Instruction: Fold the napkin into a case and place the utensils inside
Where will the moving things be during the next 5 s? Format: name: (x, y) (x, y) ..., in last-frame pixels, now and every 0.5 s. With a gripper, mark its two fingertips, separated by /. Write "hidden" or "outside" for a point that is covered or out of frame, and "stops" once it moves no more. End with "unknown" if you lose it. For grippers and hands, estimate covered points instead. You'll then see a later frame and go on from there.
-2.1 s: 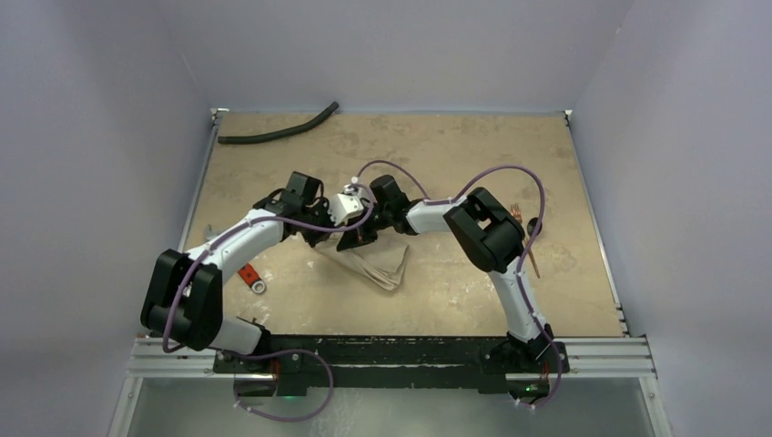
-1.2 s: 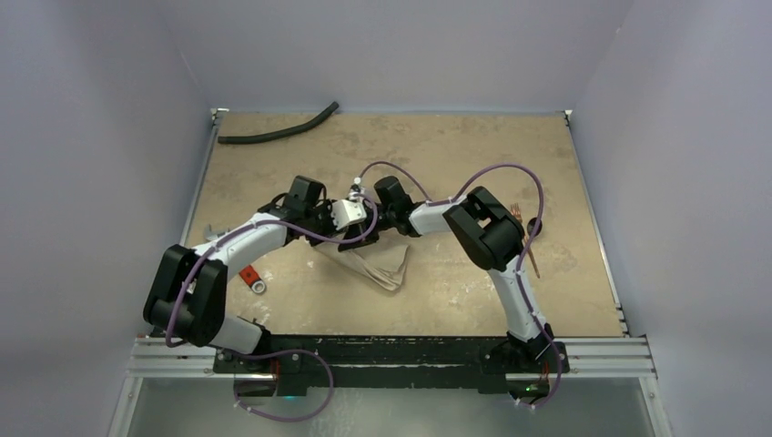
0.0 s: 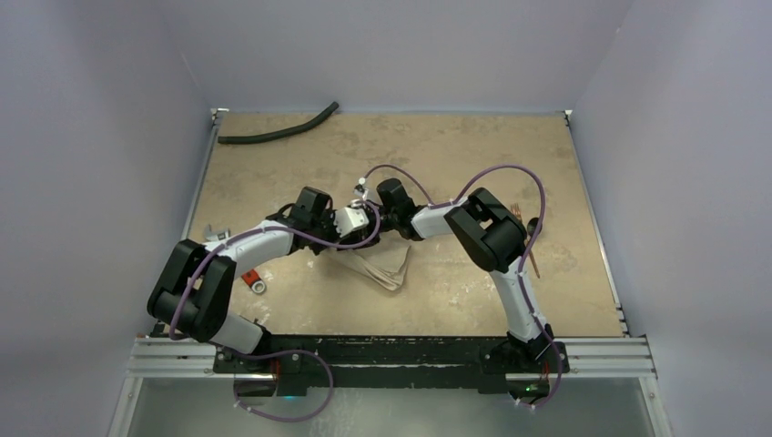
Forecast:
robot's right gripper: (338, 249)/(341, 249) (333, 249)/(336, 249) (335, 249)/(335, 249) (336, 250)/(336, 250) (336, 249)/(336, 249) (337, 246)/(337, 246) (339, 246)/(339, 246) (336, 239)/(336, 239) (331, 240)/(331, 240) (331, 241)/(331, 241) (337, 233)/(345, 237)

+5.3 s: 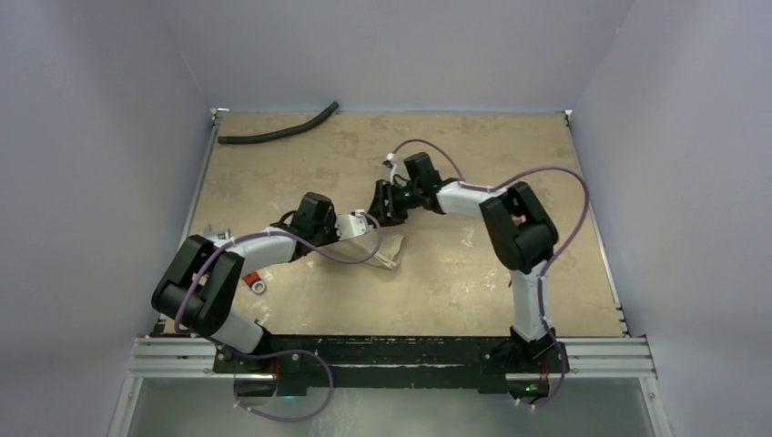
robot's left gripper: (323, 231)/(323, 232) (323, 231)/(323, 232) (323, 231)/(323, 232) (323, 231)/(323, 232) (320, 238)/(320, 239) (320, 238)/(320, 239) (320, 238)/(320, 239) (319, 238)/(321, 241) (324, 234)/(327, 239) (350, 255)/(351, 259) (355, 247)/(356, 250)
robot's right gripper: (364, 223)/(373, 225) (380, 233)/(394, 223) (373, 259)/(388, 247) (371, 261)/(376, 257) (378, 248)/(378, 248) (367, 243)/(367, 243) (380, 239)/(380, 239) stops

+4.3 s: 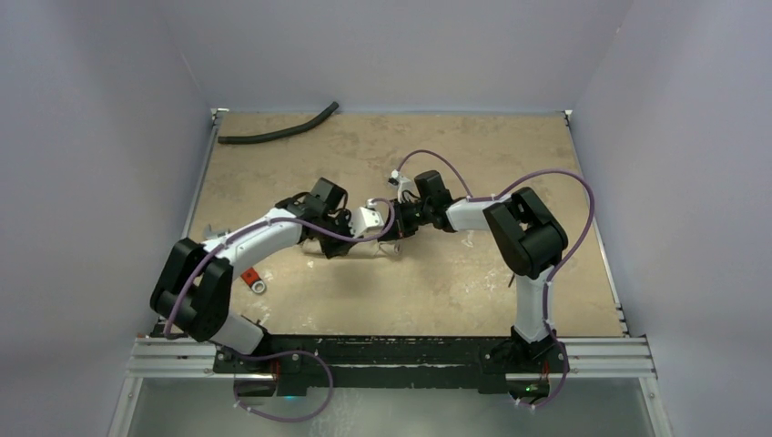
robot's left gripper: (345, 249)/(346, 253) (354, 247)/(355, 250) (355, 244)/(356, 247) (349, 239)/(350, 241) (347, 236)/(348, 238) (347, 233)/(347, 234) (347, 233)/(347, 234) (347, 233)/(348, 234) (347, 234)/(348, 236) (347, 234)/(348, 235) (327, 237)/(328, 239)
robot's right gripper: (381, 238)/(381, 238) (381, 239)/(381, 239) (380, 239)/(380, 239) (380, 240)/(380, 240) (380, 245)/(380, 245) (387, 219)/(390, 217) (365, 242)/(365, 242) (369, 247)/(369, 247) (363, 238)/(363, 238) (354, 237)/(354, 237) (355, 237)/(355, 237)

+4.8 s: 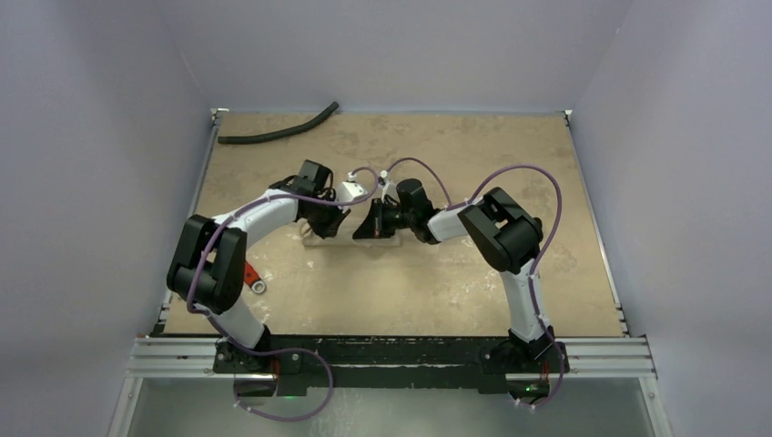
robot's left gripper: (335, 233)/(336, 235) (323, 236)/(324, 239) (306, 226)/(312, 239) (307, 230)/(308, 232) (314, 234)/(315, 235) (318, 231)/(318, 232) (318, 217)/(319, 218) (310, 221)/(314, 226) (309, 230)/(312, 234) (314, 231)/(316, 233) (316, 220)/(317, 221)

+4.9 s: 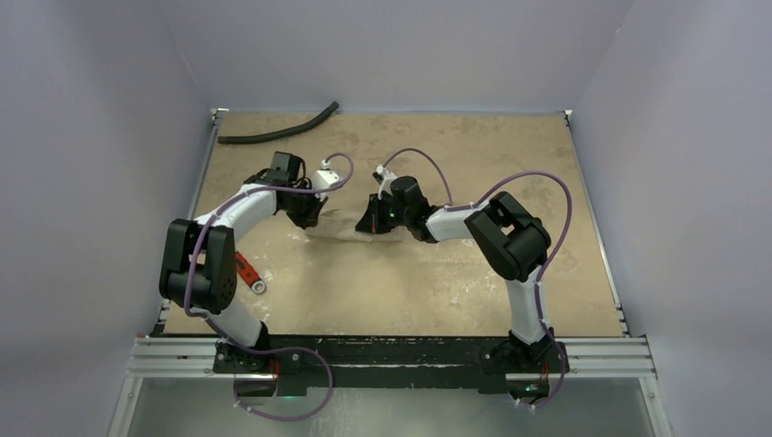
robot's left gripper: (316, 223)/(317, 224) (316, 213)/(317, 214) (317, 213)/(318, 214) (317, 212)/(318, 213) (318, 212)/(319, 212) (312, 208)/(320, 213) (314, 194)/(321, 199) (324, 201)/(331, 208) (322, 202)/(327, 208) (325, 204)/(327, 206) (326, 192)/(332, 197)
robot's right gripper: (357, 227)/(357, 227) (349, 218)/(349, 218) (330, 209)/(330, 209) (330, 212)/(330, 212) (318, 213)/(318, 213) (322, 218)/(322, 218) (324, 218)/(324, 218) stops

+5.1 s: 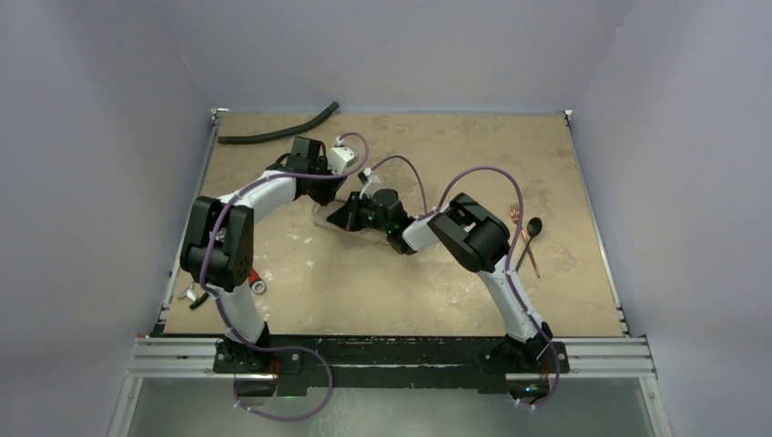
robot's left gripper: (327, 191)/(334, 198) (326, 195)/(331, 200) (328, 201)/(328, 202) (324, 204)/(325, 205) (325, 207)/(325, 208) (326, 214)/(327, 214) (326, 213)/(327, 214) (317, 196)/(329, 209) (299, 147)/(319, 176) (315, 210)/(312, 245) (326, 222)/(318, 250)
robot's right gripper: (329, 218)/(329, 218) (329, 218)/(329, 218) (329, 215)/(329, 215) (328, 213)/(328, 213) (328, 211)/(328, 211) (343, 203)/(343, 203) (326, 198)/(326, 198) (327, 205)/(327, 205) (327, 208)/(327, 208) (326, 217)/(326, 217) (326, 217)/(326, 217)

